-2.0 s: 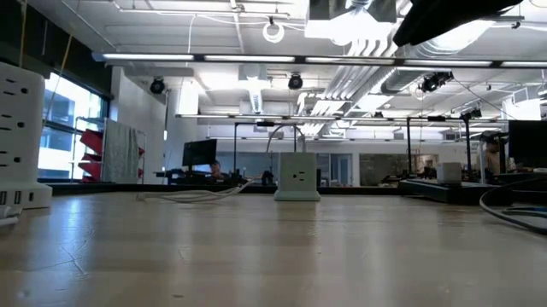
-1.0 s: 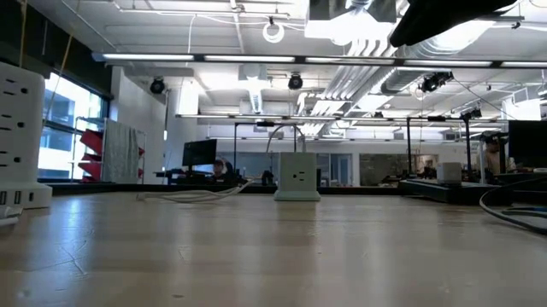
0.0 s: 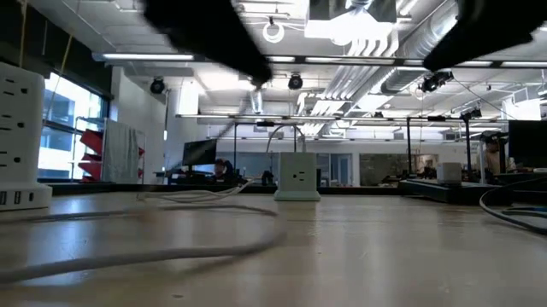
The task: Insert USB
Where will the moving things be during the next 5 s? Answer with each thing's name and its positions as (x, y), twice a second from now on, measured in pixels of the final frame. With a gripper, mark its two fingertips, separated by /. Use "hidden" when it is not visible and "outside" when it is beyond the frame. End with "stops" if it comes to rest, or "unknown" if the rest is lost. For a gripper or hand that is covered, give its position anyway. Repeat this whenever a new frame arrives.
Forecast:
white braided USB cable: (175, 222) (372, 205) (370, 203) (368, 202) (368, 202) (368, 201) (378, 194) (394, 189) stops
robot's left gripper: (269, 76)/(269, 76) (320, 15)/(320, 15) (300, 58)/(300, 58) (299, 58)/(299, 58) (297, 57)/(297, 57) (297, 53)/(301, 52) (262, 46)/(267, 53) (300, 32)/(299, 43) outside outside outside
robot's right gripper: (427, 68)/(423, 66) (437, 62)/(435, 66) (394, 46)/(386, 47) (312, 97)/(316, 93) (283, 82)/(287, 83) (290, 90)/(290, 90) (338, 16)/(338, 16) outside outside (374, 13)/(374, 13) (375, 14)/(375, 14)

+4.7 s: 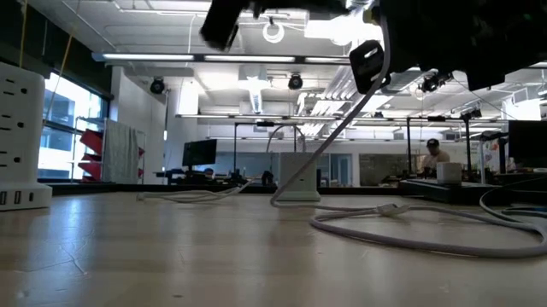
white braided USB cable: (392, 191) (392, 191) (392, 191) (392, 192) (397, 204) (405, 219) (379, 205) (373, 200) stops
robot's left gripper: outside/(351, 10) outside outside/(369, 7) (374, 1)/(373, 5) (348, 46)/(348, 46) (310, 31)/(310, 31) (265, 1)/(265, 1) (268, 3)/(268, 3) (269, 8)/(269, 8) (268, 34)/(269, 32) (266, 59)/(267, 56)
robot's right gripper: (374, 14)/(374, 14) (375, 15)/(375, 15) (373, 19)/(373, 19) (375, 19)/(375, 19) (364, 72)/(359, 74) (357, 78)/(347, 73) (289, 26)/(289, 31) outside outside (266, 18)/(266, 18) (266, 24)/(266, 24)

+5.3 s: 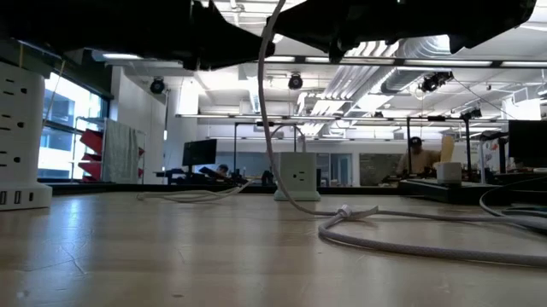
white braided USB cable: (372, 200) (373, 200) (370, 199) (370, 199) (377, 201) (377, 202) (385, 207) (406, 208) (409, 193) (407, 190) (404, 192)
robot's left gripper: (271, 53)/(273, 50) (276, 59)/(276, 59) (255, 65)/(255, 66) (262, 75)/(262, 75) (267, 91)/(267, 91) (265, 90)/(265, 90) (269, 87)/(271, 94) (268, 93)/(275, 106) (252, 152)/(257, 164) (251, 155)/(255, 167) (250, 153)/(253, 167)
robot's right gripper: (266, 26)/(266, 26) (267, 39)/(267, 39) (271, 57)/(272, 58) (260, 50)/(269, 74) (262, 76)/(270, 100) (264, 84)/(267, 93) (281, 102)/(281, 102) (364, 117)/(364, 117) (459, 142)/(459, 142) (458, 142)/(458, 142) (450, 148)/(450, 148)

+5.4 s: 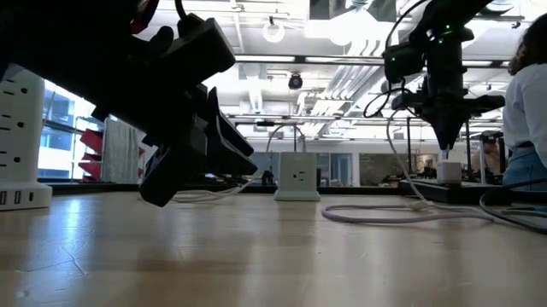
white braided USB cable: (403, 193) (404, 194) (405, 195) (409, 196) (412, 194) (413, 192) stops
black USB cable: (515, 210) (515, 210) (515, 210) (515, 210) (515, 210) (515, 210) (515, 210) (514, 209) (496, 195) (455, 172) (419, 166)
white USB charger block: (449, 173) (455, 173) (459, 173) stops
robot's left gripper: (251, 152)/(254, 166) (251, 152)/(254, 166) (252, 151)/(255, 165) (252, 151)/(255, 165) (252, 151)/(254, 165) (254, 148)/(257, 162) (258, 140)/(262, 154) (258, 141)/(263, 154) (260, 143)/(264, 157) (240, 116)/(246, 128) (291, 58)/(293, 58)
robot's right gripper: (448, 149)/(448, 149) (450, 154)/(450, 154) (460, 155)/(460, 155) (461, 163)/(462, 163) (441, 135)/(456, 137) (458, 67)/(470, 73) outside/(545, 154) outside (539, 201)/(538, 201) (418, 55)/(418, 55) outside

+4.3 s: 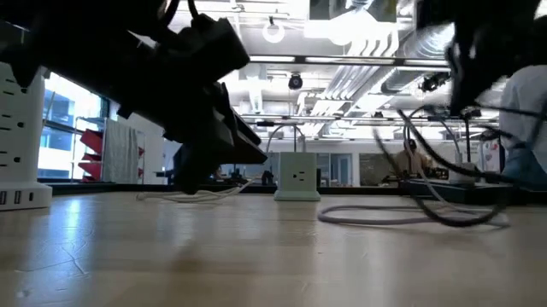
black USB cable: (470, 175) (433, 169) (380, 158) (327, 147) (315, 148) (313, 155) (328, 180) (347, 216) (359, 237) stops
robot's left gripper: (258, 142)/(263, 155) (257, 96)/(261, 100) (308, 3)/outside outside outside outside (284, 87)/(267, 71) (277, 104)/(260, 91) (256, 140)/(237, 131) (251, 174)/(243, 176) (255, 173)/(251, 174)
robot's right gripper: (452, 116)/(452, 116) outside outside outside outside outside (354, 104)/(354, 104) (354, 13)/(347, 24) (339, 119)/(313, 145) (331, 246)/(311, 234) (319, 237)/(319, 237)

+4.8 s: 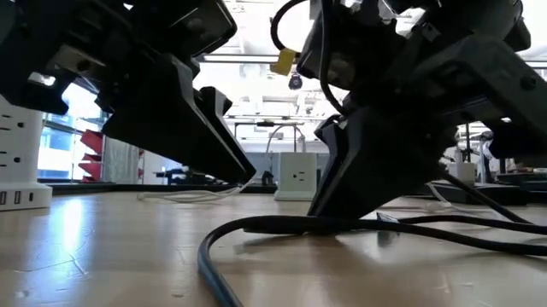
white braided USB cable: (415, 189) (418, 189) (422, 189) (425, 189) (426, 189) (426, 189) (426, 189) (429, 190) (443, 192) stops
black USB cable: (359, 237) (358, 227) (358, 217) (358, 224) (360, 237) (360, 238) (359, 235) (362, 219) (367, 214) (363, 200) (363, 199)
robot's left gripper: (252, 174)/(244, 175) (273, 146)/(271, 144) (280, 163)/(283, 157) (271, 181)/(275, 174) (268, 181)/(269, 176) (259, 190)/(260, 184) (257, 193)/(258, 189) (243, 198)/(239, 197) (246, 178)/(243, 182) (250, 191)/(248, 195) (257, 206)/(255, 215)
robot's right gripper: (325, 265)/(322, 262) (327, 195)/(327, 195) (322, 169)/(322, 169) (313, 159)/(313, 159) (307, 174)/(307, 174) (300, 229)/(289, 218) (283, 252)/(276, 238) (282, 227)/(282, 227) (259, 179)/(259, 179) (256, 178)/(256, 178) (264, 185)/(264, 185)

